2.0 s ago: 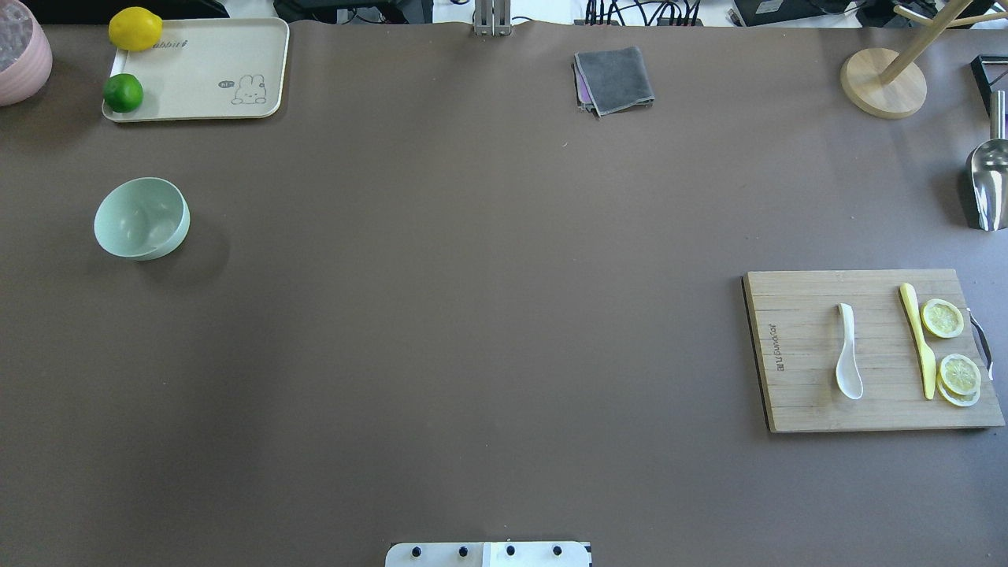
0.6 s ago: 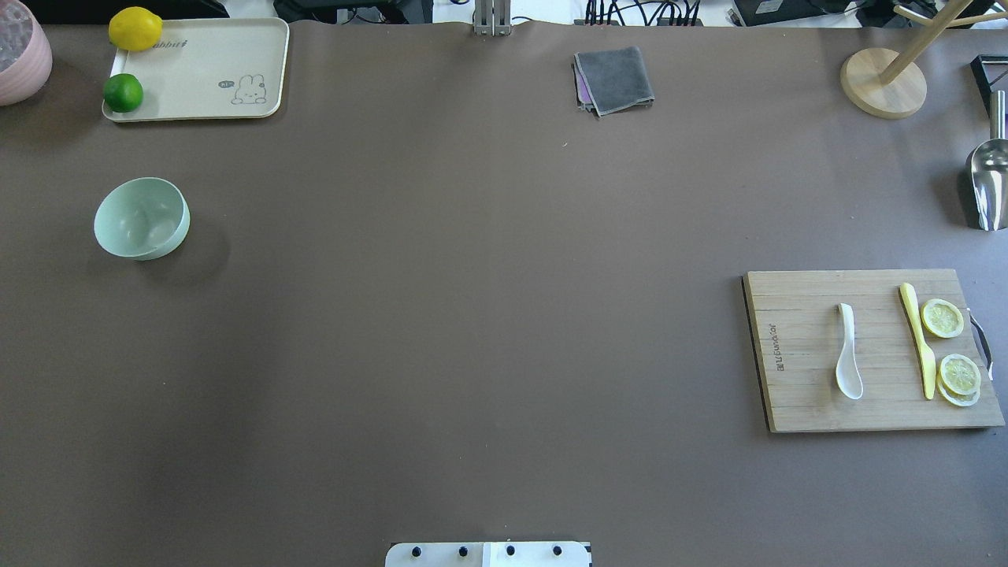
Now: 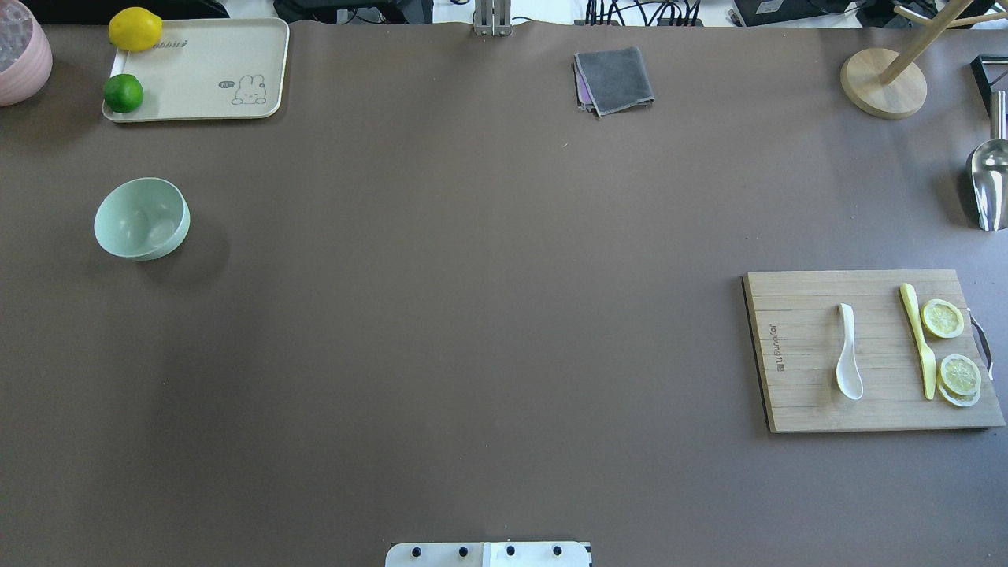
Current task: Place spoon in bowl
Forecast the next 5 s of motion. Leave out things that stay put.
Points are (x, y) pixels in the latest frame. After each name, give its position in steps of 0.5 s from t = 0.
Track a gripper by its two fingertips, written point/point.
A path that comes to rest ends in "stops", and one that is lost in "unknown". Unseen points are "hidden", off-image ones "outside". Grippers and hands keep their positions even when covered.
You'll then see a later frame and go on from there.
light green bowl: (142, 219) (142, 219) (142, 219) (142, 219) (171, 209) (306, 198) (431, 242) (506, 278) (527, 301) stops
robot's left gripper: outside outside (69, 194)/(113, 205) (103, 214)/(132, 222) (141, 199)/(143, 200) (268, 197)/(270, 197) (404, 243)/(407, 242) (476, 287)/(479, 287) (481, 295)/(497, 294) (378, 240)/(435, 240) (105, 141)/(165, 154)
robot's right gripper: outside (895, 198)/(957, 195) (861, 212)/(923, 212) (861, 213)/(924, 213) (863, 214)/(925, 213) (863, 214)/(926, 214) (863, 214)/(926, 214) (861, 212)/(923, 212) (859, 210)/(922, 211) (854, 214)/(916, 217) (845, 259)/(909, 264)

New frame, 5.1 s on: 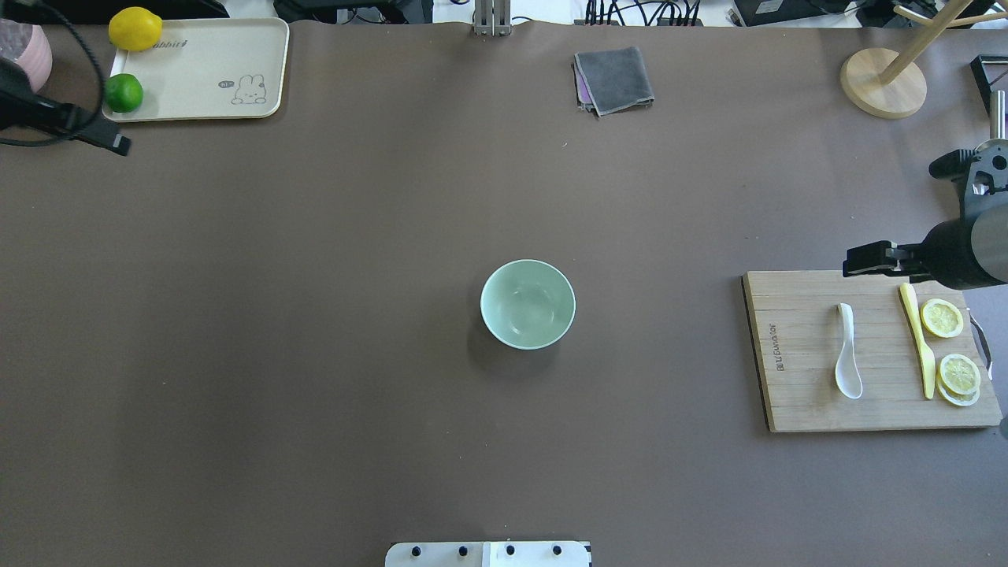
white ceramic spoon: (849, 354) (849, 354) (849, 354) (850, 354) (851, 354) (802, 347) (702, 334) (602, 320) (525, 302) (531, 291) (535, 287)
robot's left gripper: (73, 134)/(133, 149) outside outside outside outside outside outside outside outside stops
robot's right gripper: (846, 266)/(909, 272) (833, 314)/(886, 322) (831, 332)/(877, 340) (833, 338)/(863, 344) (836, 337)/(859, 342) (827, 331)/(838, 333) (738, 303)/(748, 306) (598, 298)/(608, 302) (533, 285)/(543, 290) (534, 271)/(551, 279) (528, 242)/(587, 262)

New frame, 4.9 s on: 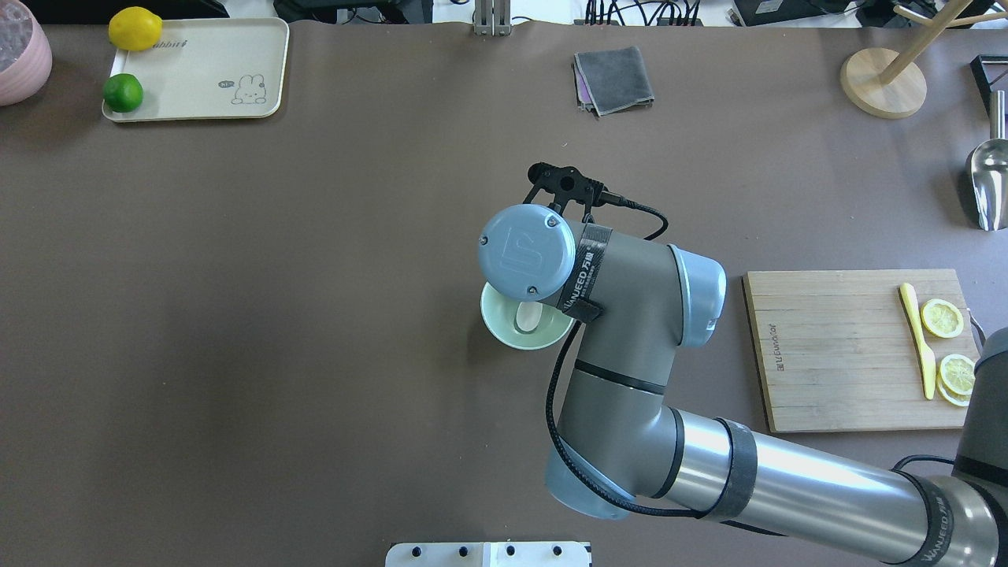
robot's right gripper: (526, 248)/(580, 267) (589, 206)/(652, 215) (736, 172)/(804, 169) (920, 194)/(985, 178) outside outside outside outside outside stops

